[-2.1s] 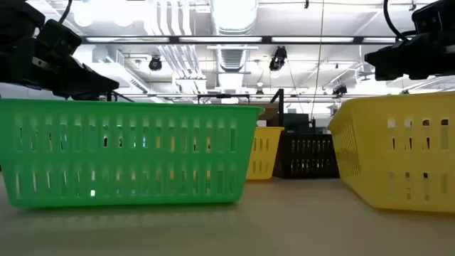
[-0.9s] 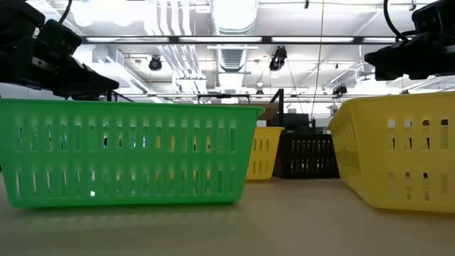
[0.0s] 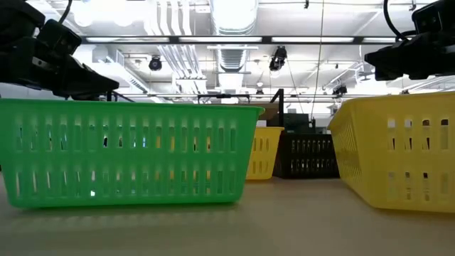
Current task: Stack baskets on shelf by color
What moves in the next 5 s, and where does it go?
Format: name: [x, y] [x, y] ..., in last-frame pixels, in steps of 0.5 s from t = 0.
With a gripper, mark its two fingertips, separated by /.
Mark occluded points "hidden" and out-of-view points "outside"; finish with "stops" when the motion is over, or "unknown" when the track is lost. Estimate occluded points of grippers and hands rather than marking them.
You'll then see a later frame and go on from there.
yellow plastic basket: [219, 153] [219, 153] [219, 153] [221, 153] [224, 153] [225, 153] [194, 151] [141, 135] [136, 137] [160, 146] [179, 148]
robot's right gripper: [367, 63]/[367, 63] [366, 43]/[366, 43] [349, 51]/[349, 51] [290, 89]/[277, 90] [273, 125]/[255, 120] [285, 103]/[261, 103] [269, 134]/[249, 132] [175, 116]/[174, 116] [196, 109]/[196, 109] [231, 120]/[216, 116] [212, 145]/[209, 144]

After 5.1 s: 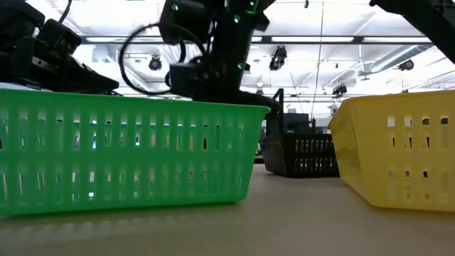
yellow plastic basket: [183, 148] [210, 61] [252, 90] stops
black plastic basket: [309, 155] [309, 155] [309, 155] [309, 155] [309, 155] [309, 155] [309, 155] [282, 149] [232, 107] [195, 65] [205, 87]
robot's right gripper: [207, 138]/[207, 138] [204, 47]/[204, 47] [242, 80]/[242, 80] [245, 81]/[247, 81] [241, 65]/[243, 65] [257, 55]/[261, 57] [257, 117]/[273, 118] [273, 152]/[279, 151] [182, 31]/[182, 31] [197, 52]/[197, 52] [206, 67]/[207, 67]

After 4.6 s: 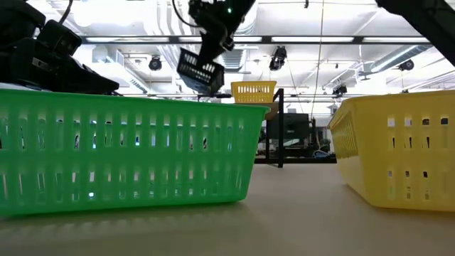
black plastic basket: [200, 72] [206, 90] [208, 94] stops
green plastic basket: [118, 152] [118, 152] [118, 152] [118, 152] [118, 152] [118, 152] [118, 152] [118, 152] [126, 129] [142, 79] [150, 58]
robot's left gripper: [114, 92]/[114, 92] [114, 92]/[114, 92] [114, 93]/[114, 93] [114, 93]/[114, 93] [118, 62]/[118, 62] [110, 3]/[110, 3] [101, 5]/[96, 2] [69, 57]/[3, 47] [49, 152]/[24, 154] [87, 29]/[87, 29] [151, 49]/[151, 49]
robot's right gripper: [202, 58]/[202, 58] [207, 71]/[208, 71] [201, 55]/[202, 55] [224, 65]/[225, 66] [298, 8]/[298, 9] [311, 34]/[311, 35] [324, 40]/[324, 42] [319, 65]/[319, 65] [324, 42]/[323, 43] [326, 4]/[325, 7] [317, 6]/[316, 8]

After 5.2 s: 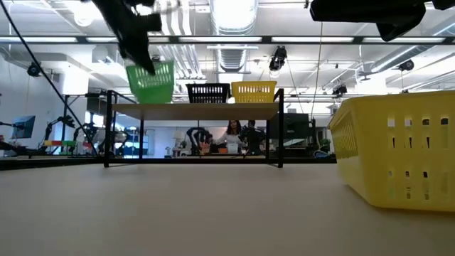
green plastic basket: [151, 82] [158, 93] [158, 92] [158, 92] [161, 92] [169, 91] stops
yellow plastic basket: [416, 151] [416, 151] [416, 151] [416, 151] [416, 151] [416, 151] [416, 151] [416, 151] [416, 151] [339, 97] [263, 42]
robot's left gripper: [153, 74]/[153, 74] [157, 93]/[157, 93] [161, 85]/[159, 85] [142, 70]/[144, 72] [142, 93]/[142, 93] [151, 87]/[151, 87] [144, 56]/[144, 56] [142, 31]/[142, 31] [143, 45]/[143, 45] [124, 108]/[124, 108] [132, 118]/[132, 118]
robot's right gripper: [315, 7]/[315, 9] [314, 7]/[314, 10] [314, 7]/[314, 10] [314, 8]/[314, 10] [314, 8]/[314, 11] [314, 18]/[314, 20] outside outside outside [449, 107]/[448, 107] outside

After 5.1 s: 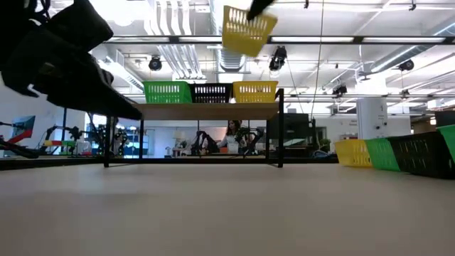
yellow plastic basket: [247, 31] [255, 68] [255, 90] stops
black plastic basket: [431, 155] [431, 155] [431, 155] [431, 155] [431, 155] [429, 155] [341, 129] [248, 90] [204, 64] [213, 77] [210, 85]
yellow plastic basket: [368, 153] [368, 153] [368, 153] [368, 153] [368, 153] [368, 153] [362, 153] [358, 154] stops
robot's left gripper: [139, 112]/[138, 112] [164, 81]/[164, 81] [167, 83]/[167, 82] [167, 83]/[167, 83] [172, 90]/[172, 90] [167, 100]/[167, 100] [166, 102]/[166, 102] [155, 117]/[155, 117] [153, 120]/[153, 120] [154, 117]/[154, 117] [154, 116]/[154, 116]
robot's right gripper: [250, 16]/[250, 16] [257, 54]/[257, 54] [256, 61]/[256, 61] [295, 50]/[295, 52] [409, 81]/[416, 85] [402, 139]/[422, 139] [365, 122]/[365, 122] [209, 3]/[209, 3] [219, 61]/[219, 61] [224, 65]/[224, 65] [226, 64]/[227, 62]

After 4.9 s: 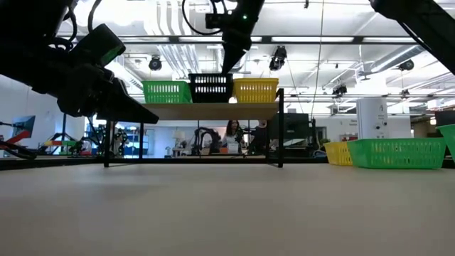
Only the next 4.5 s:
green plastic basket: [397, 154] [397, 154] [397, 154] [397, 154] [397, 154] [393, 153] [337, 141] [203, 141] [153, 154] [153, 154]
robot's left gripper: [154, 117]/[154, 117] [156, 114]/[156, 114] [158, 109]/[158, 109] [156, 113]/[156, 113] [156, 113]/[156, 113] [158, 110]/[158, 110] [159, 90]/[159, 90] [147, 2]/[147, 1] outside [130, 34]/[118, 24]
robot's right gripper: [227, 66]/[227, 65] [221, 46]/[223, 46] [214, 54]/[214, 54] [282, 59]/[282, 59] [354, 106]/[364, 105] [349, 140]/[360, 137] [347, 131]/[347, 131] [235, 146]/[235, 146] [231, 40]/[238, 41] [354, 42]/[350, 59]

